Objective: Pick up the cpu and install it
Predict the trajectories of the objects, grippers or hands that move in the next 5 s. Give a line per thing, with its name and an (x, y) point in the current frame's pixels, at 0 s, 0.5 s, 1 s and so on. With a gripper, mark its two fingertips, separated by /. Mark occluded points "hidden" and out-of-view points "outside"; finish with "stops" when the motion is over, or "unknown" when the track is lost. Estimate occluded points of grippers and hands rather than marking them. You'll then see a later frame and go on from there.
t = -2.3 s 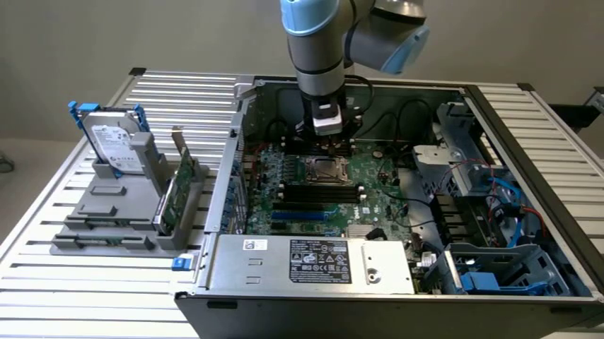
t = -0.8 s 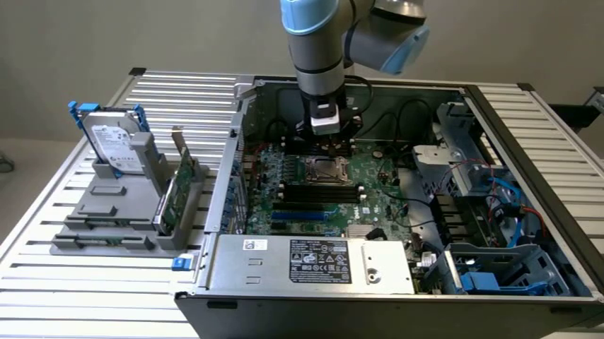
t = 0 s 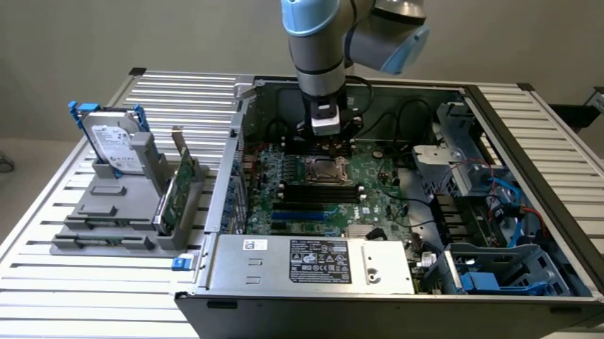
gripper: (334, 155)/(334, 155) (334, 154)/(334, 154) (334, 154)/(334, 154) (334, 150)/(335, 150) (334, 146)/(335, 146) (335, 145)/(335, 145) (336, 146)/(336, 146) (337, 152)/(337, 152) (337, 158)/(337, 158) (336, 163)/(337, 163) (333, 167)/(333, 167)

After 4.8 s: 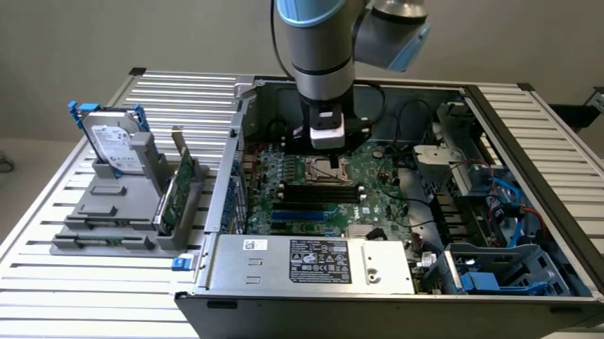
gripper: (335, 165)/(335, 165) (328, 169)/(328, 169) (318, 171)/(319, 171) (316, 171)/(316, 171) (312, 171)/(313, 171) (309, 172)/(309, 172) stops

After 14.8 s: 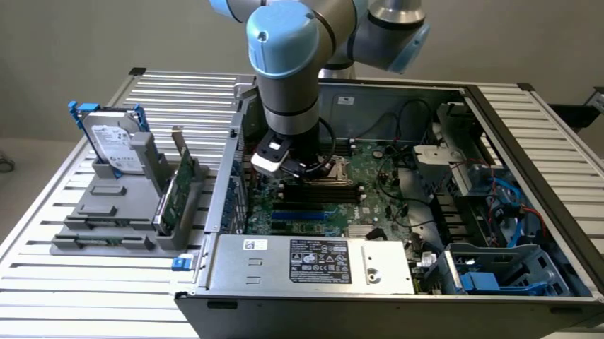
gripper: (302, 181)/(302, 181) (302, 182)/(302, 182) (300, 182)/(301, 182) (300, 179)/(300, 179) (300, 172)/(300, 172) (300, 163)/(301, 164) (301, 154)/(301, 154) (300, 147)/(300, 147) (299, 142)/(299, 142) stops

